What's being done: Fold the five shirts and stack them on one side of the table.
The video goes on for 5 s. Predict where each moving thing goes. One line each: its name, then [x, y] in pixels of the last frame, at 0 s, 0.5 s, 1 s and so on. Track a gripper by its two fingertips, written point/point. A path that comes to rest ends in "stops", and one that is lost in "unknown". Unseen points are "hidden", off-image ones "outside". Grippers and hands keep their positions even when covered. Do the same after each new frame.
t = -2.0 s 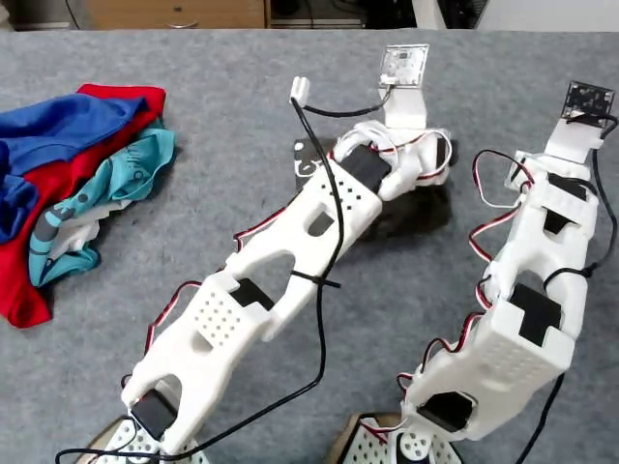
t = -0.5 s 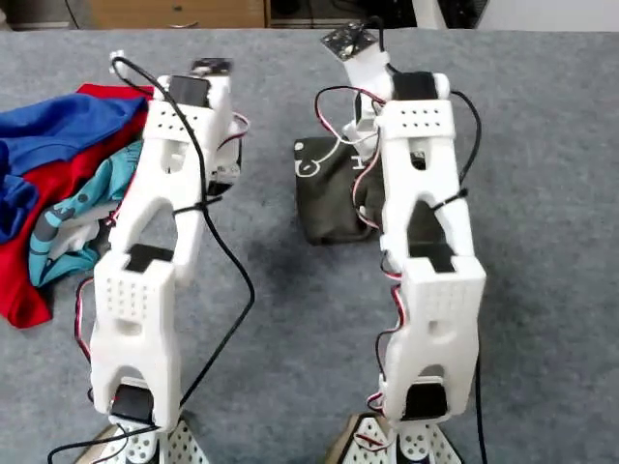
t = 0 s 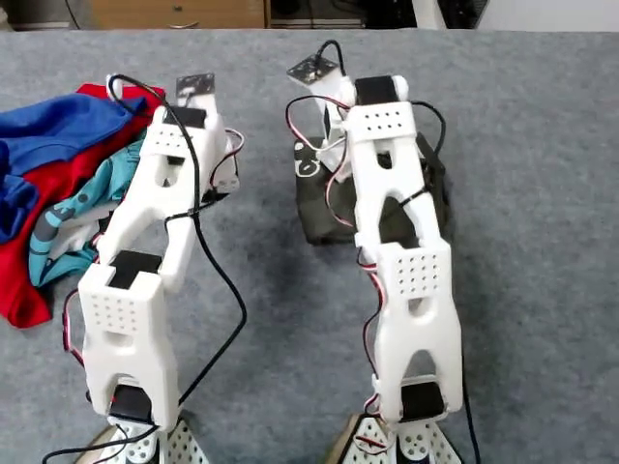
left gripper: [215, 198]/[224, 196] [226, 207]/[236, 205] [230, 209]/[240, 207] [234, 212]/[244, 210] [237, 214]/[247, 212] [237, 214]/[247, 212] [237, 214]/[247, 212] [241, 214]/[250, 212] [255, 206]/[265, 204] [276, 188]/[286, 186] [297, 170]/[307, 168]
right gripper: [343, 169]/[354, 165] [375, 164]/[386, 160] [376, 157]/[387, 154] [377, 151]/[387, 147] [380, 149]/[391, 145] [394, 169]/[405, 166] [419, 194]/[429, 191] [457, 204]/[468, 203] [481, 196]/[492, 196] [467, 203]/[478, 202] [453, 210]/[464, 208]

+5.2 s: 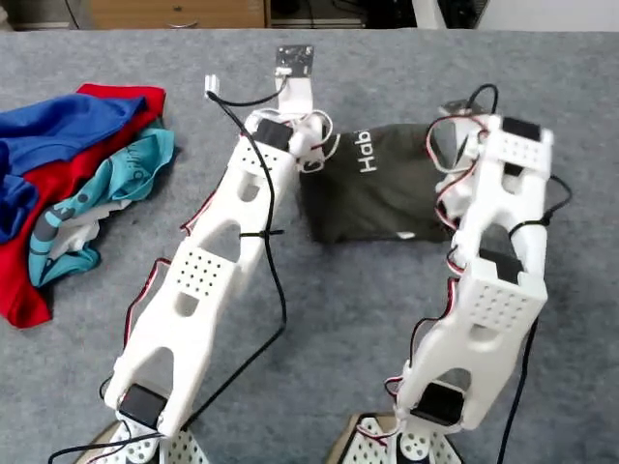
left gripper: [306, 162]/[315, 160] [307, 175]/[317, 174] [308, 187]/[318, 187] [309, 201]/[319, 201] [306, 223]/[317, 222] [306, 231]/[316, 231] [301, 193]/[311, 192] [299, 165]/[309, 163] [295, 146]/[305, 144] [248, 140]/[258, 138] [173, 151]/[185, 148]
right gripper: [448, 213]/[458, 211] [446, 187]/[456, 185] [444, 162]/[454, 160] [438, 143]/[448, 139] [417, 145]/[428, 141] [413, 140]/[424, 136] [424, 143]/[435, 140] [433, 178]/[443, 175] [445, 185]/[455, 183] [451, 194]/[466, 193] [451, 223]/[471, 223]

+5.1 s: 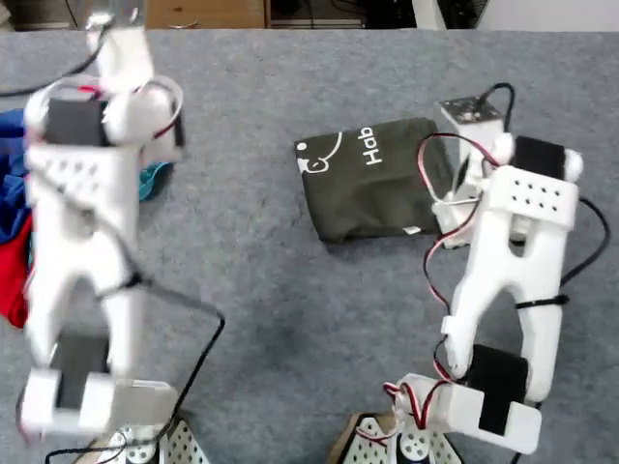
dark green printed shirt: [377, 180] [377, 180] [377, 180] [377, 180] [395, 183] [447, 194] [478, 202] [484, 206] [490, 209] stops
left gripper: [159, 153]/[170, 150] [112, 262]/[122, 259] [121, 276]/[131, 273] [130, 289]/[139, 286] [132, 292]/[141, 289] [132, 292]/[141, 289] [110, 272]/[122, 266] [74, 238]/[89, 229] [38, 205]/[57, 191] [19, 194]/[33, 183] [3, 188]/[12, 182]
right gripper: [451, 229]/[472, 229] [453, 216]/[491, 219] [440, 215]/[467, 217] [427, 214]/[443, 214] [448, 205]/[458, 206] [504, 205]/[513, 209] [534, 206]/[548, 213] [539, 201]/[558, 212] [543, 195]/[569, 211] [526, 197]/[555, 213] [504, 200]/[535, 215]

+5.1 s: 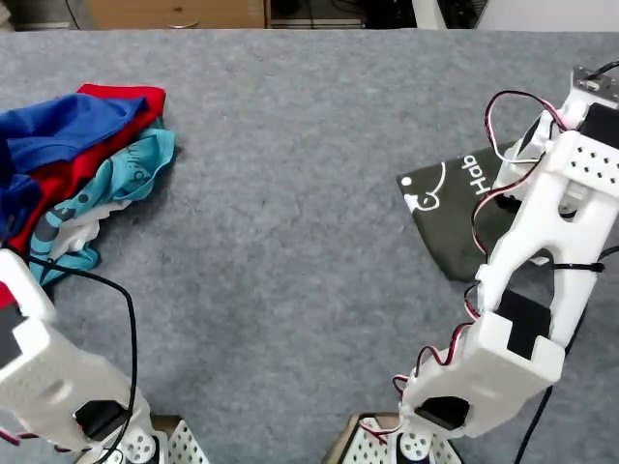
royal blue shirt: [48, 145] [58, 127] [221, 196] [237, 279] stops
left gripper: [0, 187]/[8, 182] [24, 123]/[33, 118] [189, 171]/[198, 171] [97, 220]/[150, 208] [14, 266]/[29, 248] [27, 269]/[44, 249] [27, 269]/[44, 249] [27, 269]/[44, 249] [27, 269]/[44, 249] [31, 272]/[48, 254] [32, 273]/[49, 255]
right gripper: [500, 200]/[531, 216] [500, 200]/[531, 216] [500, 200]/[531, 216] [441, 174]/[478, 179] [292, 242]/[322, 224] [289, 338]/[310, 314] [287, 348]/[308, 325] [288, 344]/[305, 326] [289, 305]/[309, 281] [271, 335]/[289, 317] [268, 312]/[280, 301]

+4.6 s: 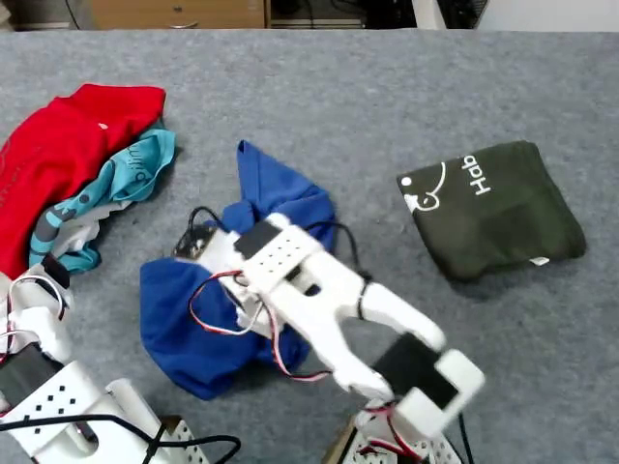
royal blue shirt: [237, 279] [235, 275] [250, 244] [269, 167] [292, 164] [315, 182] [339, 199] [339, 203] [324, 181] [296, 158] [271, 144]
left gripper: [32, 273]/[49, 255] [32, 273]/[49, 255] [32, 273]/[49, 255] [51, 262]/[71, 247] [101, 257]/[127, 244] [157, 255]/[191, 244] [213, 253]/[254, 244] [248, 288]/[281, 292] [222, 205]/[232, 203] [169, 142]/[182, 137] [112, 100]/[138, 74]
right gripper: [267, 341]/[285, 324] [268, 304]/[278, 296] [283, 202]/[294, 196] [299, 37]/[314, 34] [345, 34]/[360, 32] [399, 73]/[412, 73] [454, 113]/[464, 113] [427, 151]/[437, 150] [418, 154]/[428, 152] [413, 155]/[424, 153] [409, 157]/[420, 155]

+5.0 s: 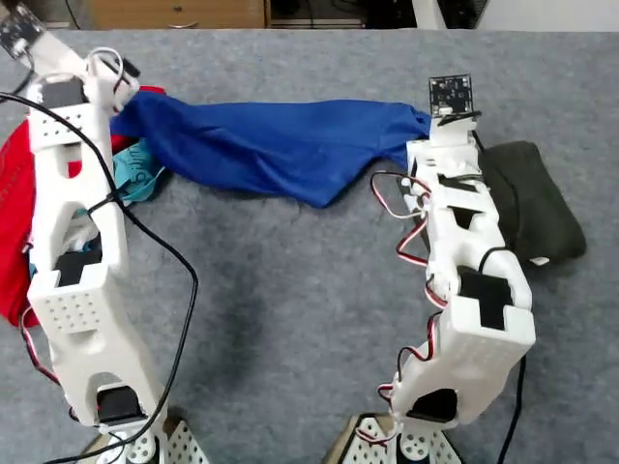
royal blue shirt: [271, 144] [271, 145] [271, 145] [271, 145] [269, 138] [268, 130] [274, 156] [309, 186] [423, 220] [376, 217] [357, 216]
left gripper: [112, 100]/[138, 74] [201, 138]/[240, 131] [269, 200]/[302, 206] [271, 199]/[291, 198] [271, 184]/[280, 181] [251, 158]/[261, 155] [210, 167]/[220, 164] [161, 175]/[173, 173] [108, 182]/[123, 178] [144, 194]/[160, 191] [207, 226]/[223, 221]
right gripper: [409, 157]/[420, 155] [409, 157]/[420, 155] [409, 157]/[420, 155] [409, 157]/[420, 155] [409, 157]/[420, 155] [406, 157]/[417, 155] [421, 119]/[433, 118] [444, 98]/[461, 94] [474, 126]/[502, 110] [402, 97]/[424, 78] [392, 89]/[408, 78]

